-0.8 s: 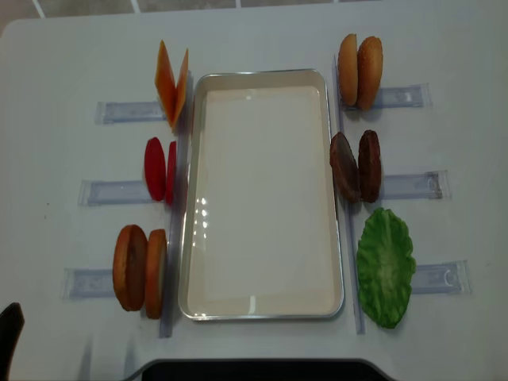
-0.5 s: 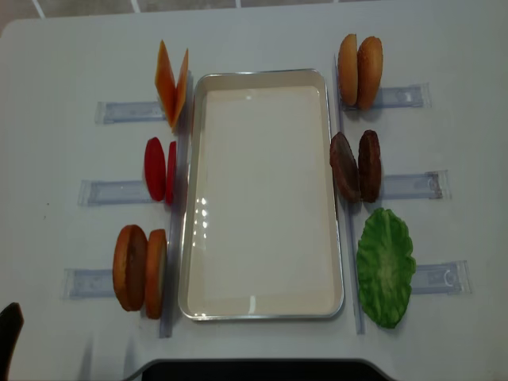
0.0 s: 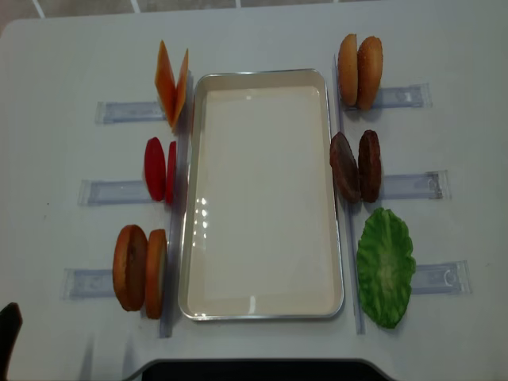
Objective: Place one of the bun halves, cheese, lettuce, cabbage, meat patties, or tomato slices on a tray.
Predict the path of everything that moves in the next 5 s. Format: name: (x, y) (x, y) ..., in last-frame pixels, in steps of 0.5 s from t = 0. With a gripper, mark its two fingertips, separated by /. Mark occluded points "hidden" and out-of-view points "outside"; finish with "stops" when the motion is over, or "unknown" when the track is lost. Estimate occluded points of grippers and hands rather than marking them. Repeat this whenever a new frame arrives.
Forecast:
flat bun half: (156, 274) (156, 274) (156, 274) (156, 274) (156, 274) (156, 267) (180, 225) (246, 173) (279, 182) (278, 185) (272, 191)
black robot gripper: (15, 304)/(0, 306) (21, 305)/(0, 307) (55, 253)/(23, 257) (125, 218)/(86, 223) (166, 237)/(130, 242) (171, 247)/(143, 250) (186, 215)/(171, 216) (246, 169)/(232, 169) (278, 178)/(266, 179) (277, 181)/(266, 181) (246, 173)/(228, 174)

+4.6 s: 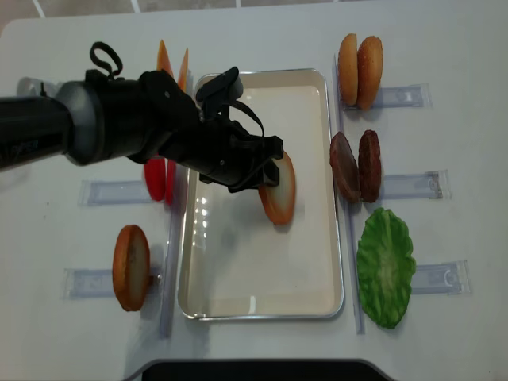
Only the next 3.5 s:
flat bun half: (277, 187) (270, 192) (264, 198) stops
black robot gripper: (277, 183)/(265, 184) (234, 169)/(213, 170) (191, 155)/(161, 156) (111, 150)/(75, 151) (43, 229)/(8, 231) (31, 300)/(0, 305) (10, 302)/(0, 305) (6, 303)/(0, 306)

